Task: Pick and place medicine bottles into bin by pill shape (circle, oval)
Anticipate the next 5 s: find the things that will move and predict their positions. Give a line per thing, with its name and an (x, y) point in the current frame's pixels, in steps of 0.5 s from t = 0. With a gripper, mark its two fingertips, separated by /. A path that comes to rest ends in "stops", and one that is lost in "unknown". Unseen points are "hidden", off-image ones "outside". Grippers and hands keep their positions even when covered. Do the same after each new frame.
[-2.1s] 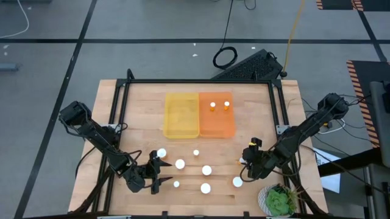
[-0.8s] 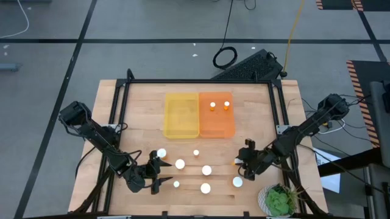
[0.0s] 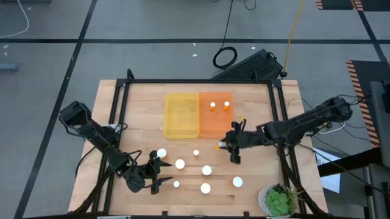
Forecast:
small white-capped orange bottle: (220, 145) (222, 120) (226, 114) stops
robot's left gripper: (172, 166)/(173, 177) (172, 166)/(173, 177) (172, 166)/(173, 177) (172, 166)/(173, 177) (172, 166)/(173, 177) (172, 166)/(173, 177) (169, 172)/(169, 184) (170, 181)/(169, 193) (173, 176)/(174, 187) (176, 176)/(176, 187) (177, 176)/(177, 187)
robot's right gripper: (220, 147)/(220, 142) (220, 121)/(221, 116) (225, 115)/(227, 112) (223, 115)/(225, 112) (223, 116)/(225, 111) (224, 120)/(227, 114) (227, 138)/(228, 130) (225, 146)/(226, 138) stops

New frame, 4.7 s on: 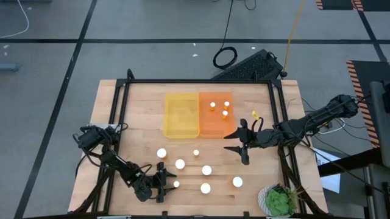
robot's right gripper: (224, 147)/(225, 138) (224, 147)/(225, 138) (224, 146)/(225, 137) (224, 146)/(225, 137) (224, 146)/(225, 137) (213, 148)/(214, 139) (190, 172)/(189, 163) (181, 180)/(180, 170) (179, 181)/(178, 170) (177, 183)/(176, 173) (177, 181)/(176, 174)

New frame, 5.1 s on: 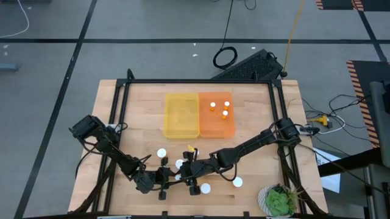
small white-capped orange bottle: (178, 178) (178, 178) (181, 177) (187, 168) (200, 143) (208, 122) (209, 118) (208, 121) stops
robot's left gripper: (181, 177)/(181, 182) (181, 177)/(181, 182) (180, 175)/(180, 185) (178, 177)/(178, 186) stops
robot's right gripper: (177, 180)/(176, 174) (177, 180)/(176, 175) (178, 181)/(177, 176) (186, 170)/(185, 164) (198, 144)/(199, 138) (206, 120)/(207, 115) (207, 118)/(208, 114) (206, 122)/(208, 118) (207, 122)/(209, 118) (209, 124)/(211, 117) (210, 128)/(212, 120)

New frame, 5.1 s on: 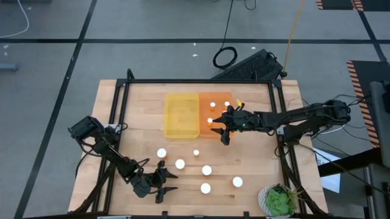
small white-capped orange bottle: (196, 153) (196, 153) (196, 153) (196, 153) (196, 153) (196, 153) (196, 153) (198, 150) (207, 139) (214, 132) (218, 128)
robot's right gripper: (211, 129)/(212, 122) (205, 140)/(206, 132) (196, 151)/(196, 143) (195, 156)/(194, 147) (196, 156)/(195, 148) (196, 155)/(195, 149) (196, 154)/(195, 149) (197, 151)/(196, 146) (206, 140)/(206, 135) (216, 126)/(217, 121) (219, 126)/(220, 122)

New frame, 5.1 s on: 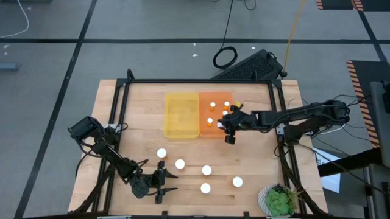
robot's left gripper: (178, 178)/(178, 189) (178, 178)/(178, 188) (178, 178)/(178, 188) (178, 178)/(178, 188) (169, 167)/(169, 178) (162, 157)/(162, 168) (160, 144)/(162, 160) (160, 144)/(162, 159) (161, 144)/(162, 159) (162, 147)/(162, 160) (165, 149)/(165, 159)
robot's right gripper: (219, 127)/(220, 122) (221, 130)/(222, 125) (221, 131)/(222, 126) (222, 130)/(223, 123) (227, 140)/(227, 132) (224, 136)/(224, 128) (224, 137)/(224, 129) (224, 136)/(224, 127) (223, 133)/(224, 125) stops

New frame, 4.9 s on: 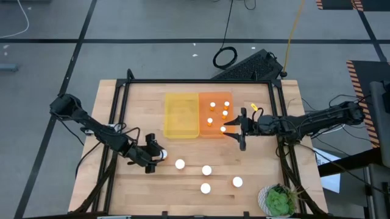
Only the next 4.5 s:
large white-capped orange bottle: (163, 155) (164, 155) (168, 149) (178, 129) (181, 104) (179, 99) (174, 99) (173, 101) stops
robot's left gripper: (164, 149)/(164, 159) (165, 150)/(165, 159) (170, 146)/(170, 155) (181, 126)/(182, 136) (182, 99)/(184, 108) (179, 95)/(182, 102) (173, 95)/(178, 102) stops

